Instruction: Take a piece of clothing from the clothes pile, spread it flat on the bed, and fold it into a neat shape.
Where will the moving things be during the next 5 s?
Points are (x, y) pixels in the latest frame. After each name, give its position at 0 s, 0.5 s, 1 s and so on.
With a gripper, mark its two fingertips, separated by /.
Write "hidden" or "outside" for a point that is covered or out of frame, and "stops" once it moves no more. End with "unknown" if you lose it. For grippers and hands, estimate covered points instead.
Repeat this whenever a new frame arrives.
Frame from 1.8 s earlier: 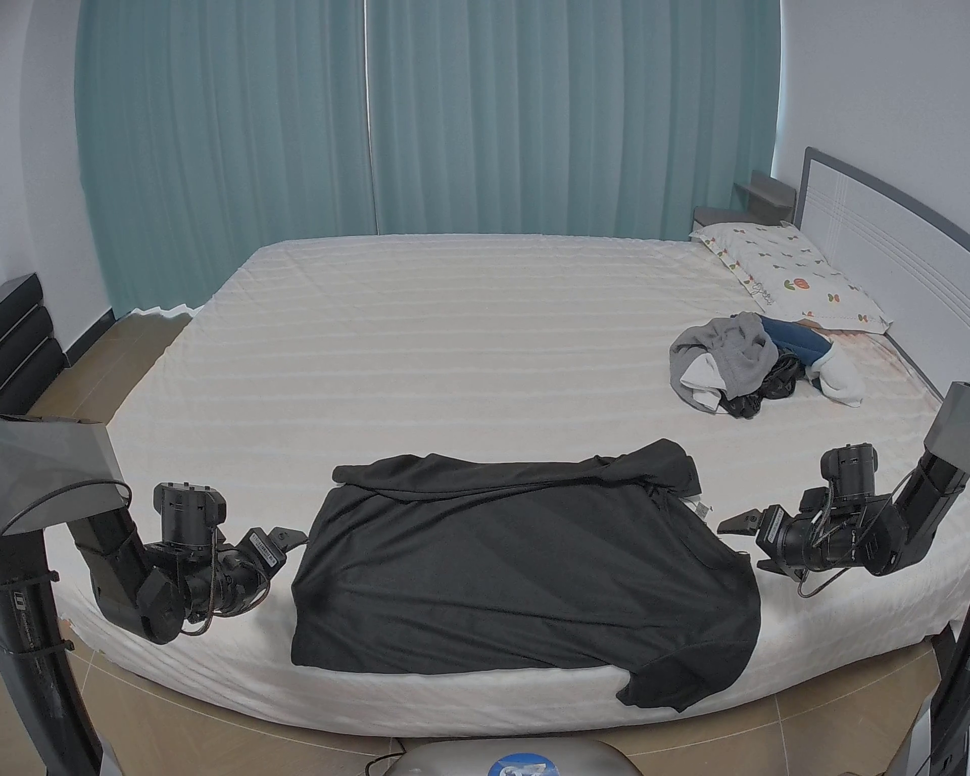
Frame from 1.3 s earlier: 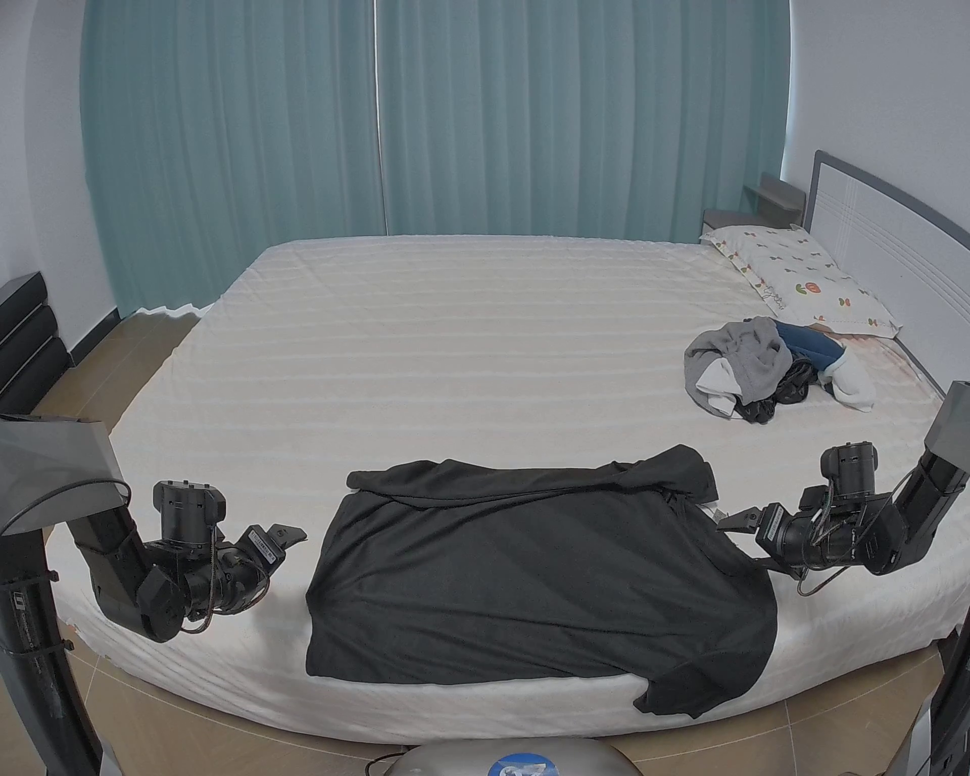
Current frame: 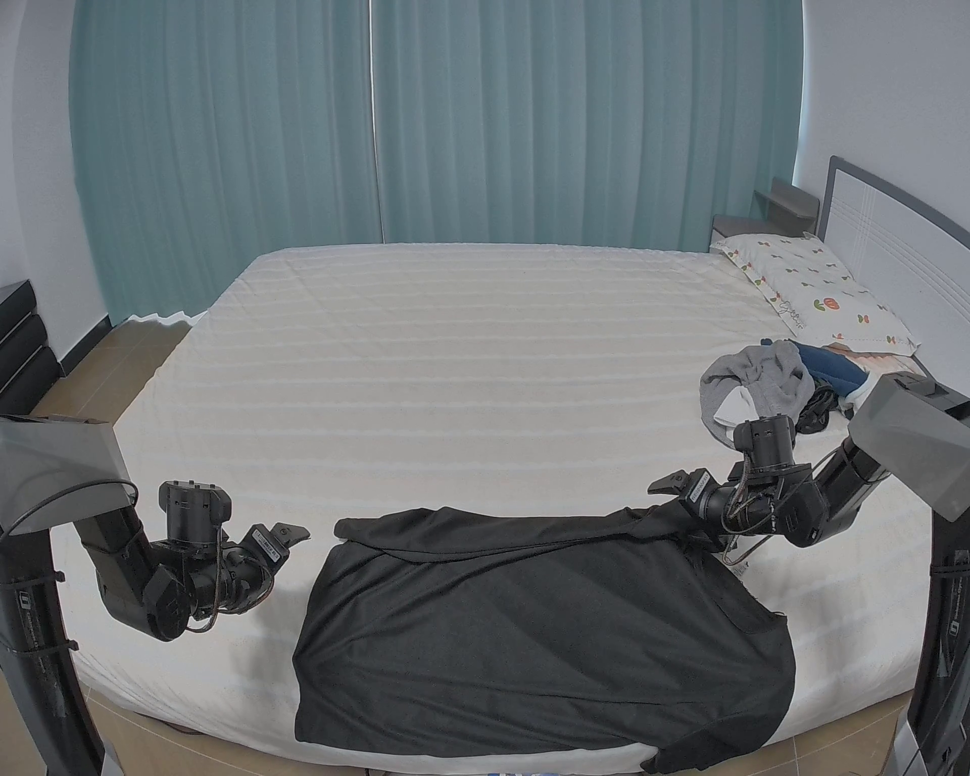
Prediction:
black T-shirt: (546, 637) (548, 630) (550, 627) (550, 626) (550, 626) (550, 626) (546, 622) (542, 618) (539, 615) (538, 613) (538, 607)
robot's left gripper: (269, 580)/(307, 533) (270, 580)/(307, 532) (271, 551)/(302, 493) (293, 496)/(332, 442) (340, 488)/(382, 443) (338, 525)/(380, 482) (356, 510)/(363, 505) (336, 462)/(338, 459) (318, 456)/(320, 454) (312, 459)/(314, 456) (307, 450)/(309, 448)
robot's right gripper: (653, 483)/(691, 527) (645, 444)/(678, 486) (677, 399)/(701, 441) (681, 415)/(707, 458) (676, 428)/(704, 471) (671, 435)/(700, 477) (671, 437)/(700, 480) (679, 431)/(708, 474) (682, 439)/(712, 479) (682, 450)/(712, 486) (707, 457)/(709, 459)

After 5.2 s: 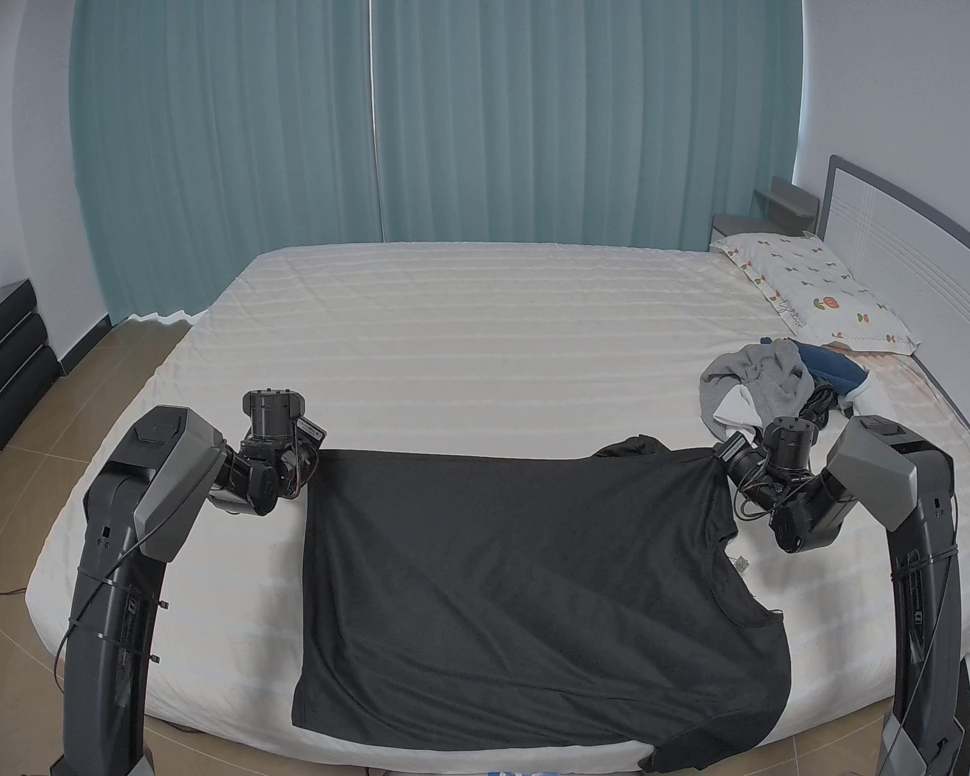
black T-shirt: (538, 605) (538, 602) (539, 603) (539, 605) (540, 606) (540, 598) (542, 575) (543, 558) (540, 522) (538, 514) (537, 514)
robot's left gripper: (305, 445)/(307, 442) (308, 444)/(310, 441) (311, 450)/(312, 447) (307, 462)/(319, 443) (298, 480)/(326, 433) (297, 489)/(327, 438) (305, 479)/(337, 424) (304, 529)/(340, 473) (305, 585)/(351, 540) (303, 600)/(353, 562) (320, 595)/(324, 593)
robot's right gripper: (719, 442)/(720, 444) (721, 437)/(722, 439) (721, 420)/(722, 422) (708, 422)/(724, 442) (709, 417)/(735, 452) (720, 405)/(747, 442) (727, 422)/(758, 462) (733, 469)/(759, 509) (723, 497)/(750, 537) stops

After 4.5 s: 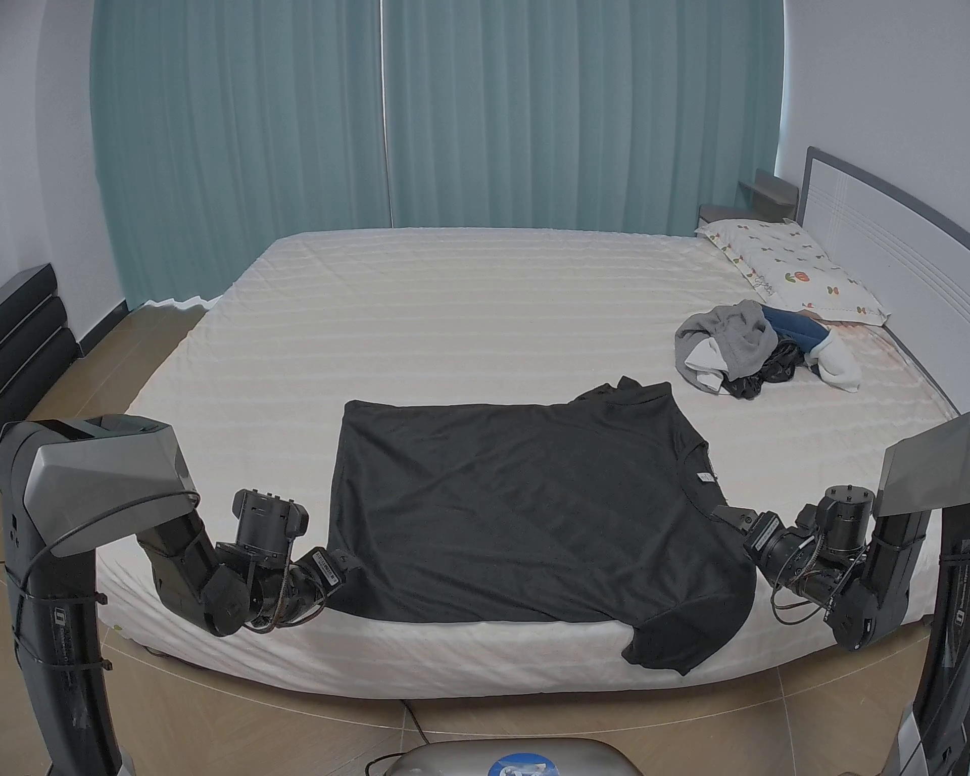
robot's left gripper: (303, 600)/(354, 563) (319, 596)/(322, 594) (302, 609)/(305, 607) (298, 611)/(301, 610) (275, 617)/(331, 589) (293, 602)/(345, 569) (297, 598)/(349, 579) (316, 604)/(324, 602) (315, 610)/(318, 609) (312, 613)/(315, 612) (310, 620)/(313, 619)
robot's right gripper: (719, 505)/(747, 544) (721, 504)/(748, 543) (721, 504)/(749, 543) (728, 502)/(755, 542) (742, 523)/(774, 558) (740, 531)/(770, 565) (736, 533)/(767, 567) (734, 538)/(766, 570) (734, 553)/(758, 573) (747, 571)/(749, 573) (757, 576)/(759, 578)

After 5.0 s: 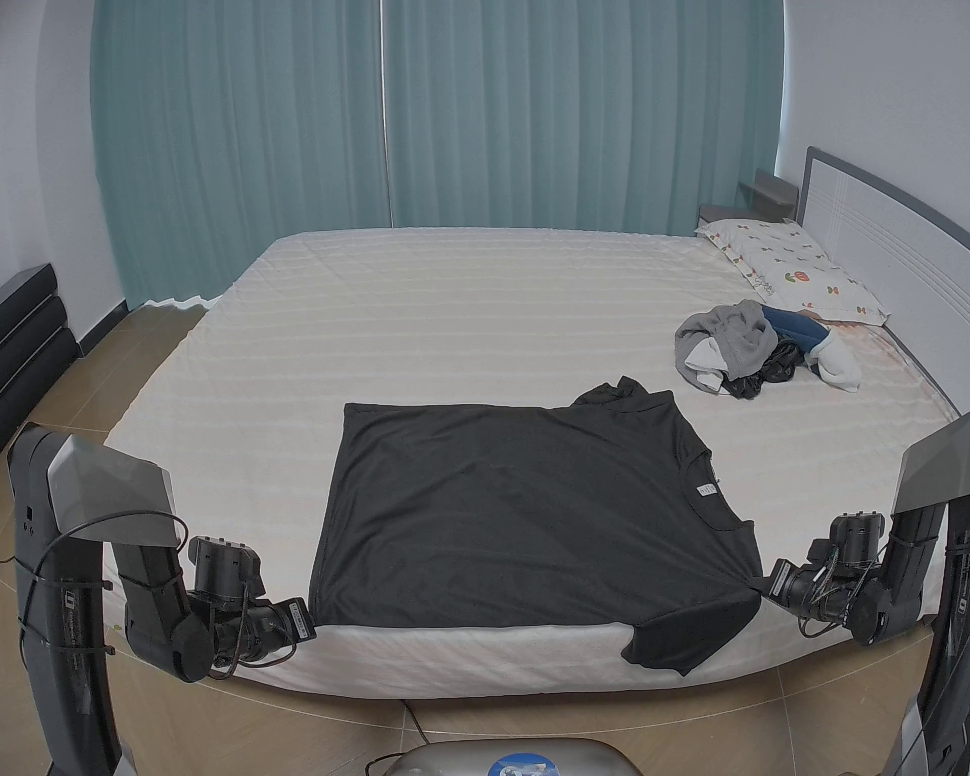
robot's left gripper: (310, 620)/(313, 619) (303, 628)/(306, 627) (303, 619)/(306, 618) (311, 596)/(313, 595) (317, 595)/(320, 593) (296, 602)/(349, 582) (314, 605)/(368, 588) (334, 599)/(342, 596) (324, 581)/(327, 580) (316, 565)/(318, 564) (315, 567)/(318, 565)
robot's right gripper: (757, 576)/(759, 578) (759, 572)/(761, 574) (759, 557)/(761, 558) (762, 531)/(764, 533) (760, 532)/(761, 534) (759, 533)/(761, 534) (758, 534)/(759, 535) (758, 534)/(759, 535) (759, 526)/(760, 528) (756, 511)/(758, 513) (744, 492)/(770, 520)

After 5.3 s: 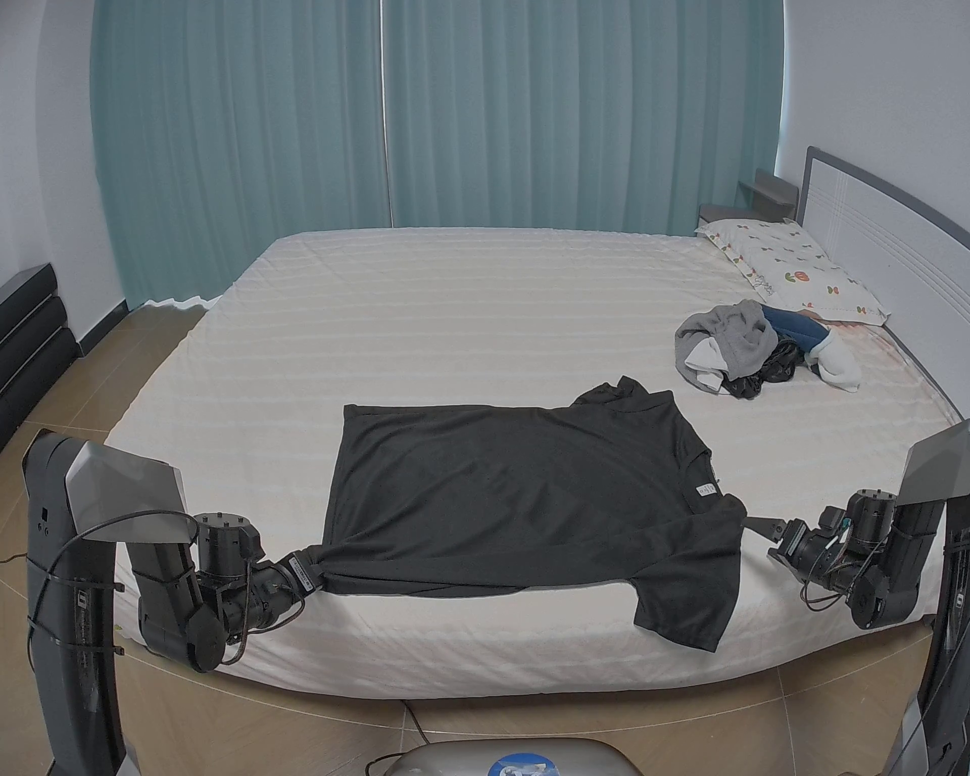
black T-shirt: (540, 503) (540, 503) (540, 503) (540, 503) (540, 508) (540, 514) (538, 525) (537, 534) (537, 538) (536, 526) (535, 503)
robot's left gripper: (315, 569)/(317, 567) (316, 571)/(318, 569) (316, 572)/(318, 571) (315, 571)/(318, 569) (307, 564)/(309, 563) (298, 574)/(301, 572) (289, 592)/(292, 591) (283, 626)/(287, 626) (288, 636)/(291, 637) (295, 566)/(297, 565) (301, 521)/(303, 518)
robot's right gripper: (747, 515)/(772, 544) (713, 560)/(741, 582) (712, 556)/(741, 579) (727, 571)/(729, 572) (747, 584)/(748, 585) (753, 616)/(756, 616) (755, 637)/(757, 637) (762, 658)/(764, 657) (767, 647)/(769, 646) (772, 563)/(774, 564) (763, 503)/(765, 504)

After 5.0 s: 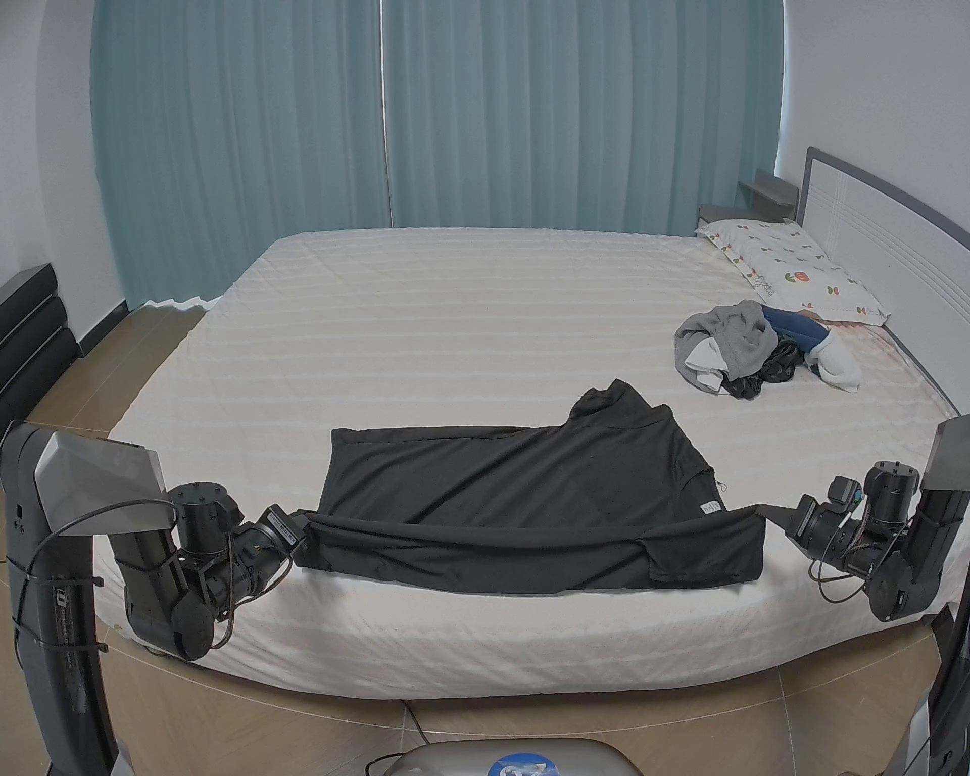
black T-shirt: (535, 503) (533, 500) (533, 500) (532, 500) (533, 520) (535, 547) stops
robot's left gripper: (301, 521)/(303, 518) (306, 516)/(308, 514) (300, 526)/(322, 496) (283, 527)/(312, 481) (286, 530)/(312, 479) (289, 570)/(331, 531) (297, 579)/(345, 542) (295, 587)/(344, 551) (309, 554)/(312, 551) (301, 546)/(304, 543) (296, 537)/(298, 534)
robot's right gripper: (763, 503)/(765, 504) (749, 496)/(750, 498) (728, 490)/(750, 512) (745, 477)/(762, 519) (742, 478)/(758, 525) (735, 482)/(753, 527) (730, 496)/(750, 538) (726, 501)/(748, 541) (725, 501)/(747, 541) (725, 501)/(747, 541) (720, 509)/(747, 543)

